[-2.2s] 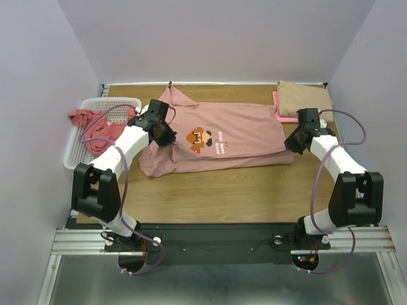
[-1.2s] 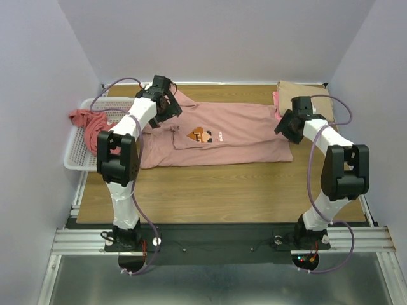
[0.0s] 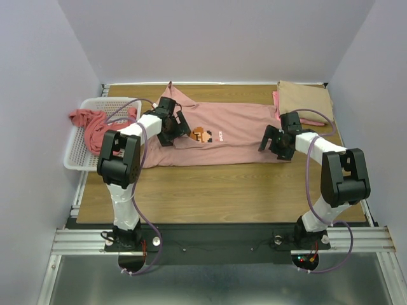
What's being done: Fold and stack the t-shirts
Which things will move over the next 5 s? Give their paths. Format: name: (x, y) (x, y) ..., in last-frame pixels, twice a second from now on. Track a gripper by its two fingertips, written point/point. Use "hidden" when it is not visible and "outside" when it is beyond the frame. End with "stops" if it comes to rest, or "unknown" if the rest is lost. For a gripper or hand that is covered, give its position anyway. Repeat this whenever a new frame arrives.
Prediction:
dusty pink printed t-shirt: (215, 133) (216, 130) (214, 135) (211, 148) (209, 160) stops
left gripper: (165, 146)/(189, 133) (173, 138)/(195, 125) (163, 156)/(187, 143) (160, 171)/(184, 156) (160, 184)/(185, 169) (165, 179)/(192, 166) (173, 163)/(199, 151) (177, 150)/(202, 140) (168, 151)/(186, 145) (172, 152)/(182, 149) (172, 152)/(176, 151)
right gripper: (259, 151)/(283, 159) (259, 151)/(283, 159) (260, 150)/(283, 160) (264, 165)/(288, 179) (268, 178)/(293, 195) stops

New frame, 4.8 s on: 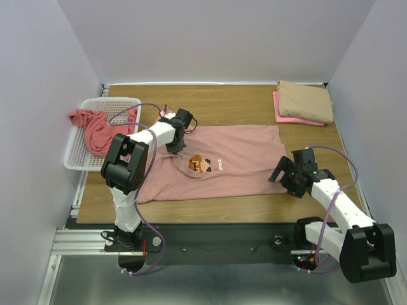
left gripper: (174, 153)/(179, 152) (168, 151)/(172, 150) (167, 151)/(172, 149) (157, 154)/(184, 144) (159, 162)/(184, 151) (169, 155)/(177, 152) (169, 152)/(173, 151) (170, 150)/(174, 149) (171, 152)/(181, 148) (171, 157)/(191, 150) (176, 154)/(200, 146)
right gripper: (270, 181)/(294, 196) (270, 181)/(294, 196) (270, 181)/(294, 196) (262, 170)/(286, 183) (257, 170)/(282, 183) (256, 170)/(281, 182) (256, 169)/(281, 182) (256, 168)/(281, 181) (257, 170)/(282, 182) (259, 172)/(283, 184) (259, 172)/(284, 185)

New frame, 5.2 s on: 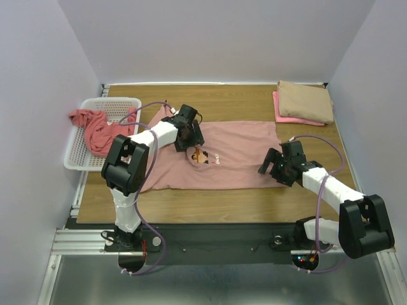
dusty pink printed t-shirt: (210, 153) (210, 153) (210, 153) (210, 153) (210, 153) (210, 153) (210, 153) (210, 153) (211, 155) (214, 159) (215, 162)
left gripper: (179, 152)/(203, 144) (169, 161)/(194, 151) (150, 174)/(176, 157) (144, 182)/(167, 164) (144, 182)/(167, 164) (144, 183)/(167, 164) (144, 182)/(167, 163) (152, 172)/(177, 155) (160, 178)/(185, 163) (165, 175)/(191, 158) (166, 147)/(191, 131)
right gripper: (259, 172)/(284, 185) (258, 166)/(284, 177) (214, 153)/(234, 158) (191, 151)/(208, 154) (190, 149)/(202, 152) (192, 147)/(196, 148) (198, 145)/(213, 146) (236, 157)/(257, 163) (255, 167)/(278, 178) (263, 166)/(285, 180) (262, 153)/(285, 165)

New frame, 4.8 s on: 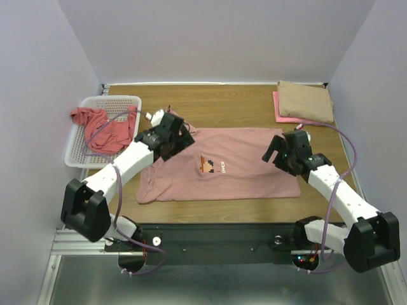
left gripper: (165, 160)/(193, 141) (167, 128)/(188, 115) (168, 111)/(181, 104) (171, 111)/(174, 109) (171, 114)/(174, 112) (170, 113)/(173, 112) (169, 115)/(172, 114) (169, 118)/(172, 117) (168, 119)/(171, 118) (164, 130)/(166, 128) (158, 142)/(161, 140)
right gripper: (263, 159)/(286, 173) (260, 143)/(282, 155) (258, 137)/(280, 148) (257, 140)/(279, 151) (254, 128)/(276, 138) (256, 120)/(276, 130) (258, 121)/(275, 130) (265, 127)/(272, 130) (268, 131)/(272, 132) (270, 134)/(274, 135) (272, 137)/(276, 139)

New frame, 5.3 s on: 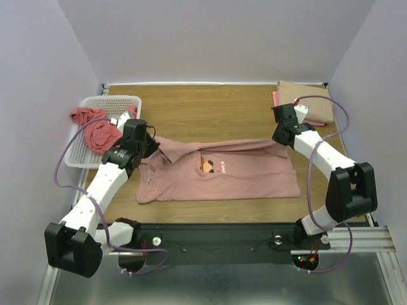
dusty pink printed t-shirt: (216, 170) (217, 173) (218, 173) (218, 173) (218, 172) (220, 160) (215, 151) (202, 162) (204, 156) stops
left gripper: (155, 149)/(158, 147) (155, 177)/(158, 174) (146, 204)/(168, 185) (142, 189)/(167, 165) (156, 180)/(182, 163) (167, 157)/(191, 143) (189, 114)/(209, 104) (193, 114)/(214, 103) (194, 112)/(215, 100) (190, 110)/(214, 98) (179, 125)/(207, 114)
right gripper: (274, 140)/(277, 142) (275, 152)/(279, 155) (274, 166)/(292, 175) (272, 157)/(291, 166) (271, 161)/(279, 164) (269, 158)/(275, 161) (238, 186)/(242, 190) (216, 221)/(219, 224) (215, 237)/(230, 238) (213, 215)/(231, 215) (215, 205)/(233, 207)

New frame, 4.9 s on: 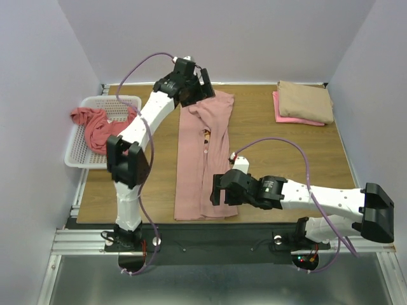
dusty pink printed t-shirt: (204, 155) (204, 155) (204, 155) (204, 155) (204, 155) (204, 148) (205, 136) (205, 132) stops
left gripper: (185, 106)/(213, 96) (156, 199)/(184, 183) (159, 215)/(182, 202) (172, 215)/(183, 210) (179, 212)/(182, 209) (182, 192)/(185, 189) (183, 158)/(187, 155) (181, 141)/(185, 139) (175, 137)/(186, 132) (162, 142)/(188, 130) (153, 163)/(180, 149)
right gripper: (212, 204)/(231, 205) (224, 211)/(238, 212) (224, 213)/(231, 215) (222, 214)/(226, 216) (222, 213)/(225, 215) (222, 193)/(225, 195) (220, 159)/(223, 162) (220, 143)/(224, 145) (219, 138)/(228, 141) (213, 138)/(233, 143) (207, 145)/(230, 147)

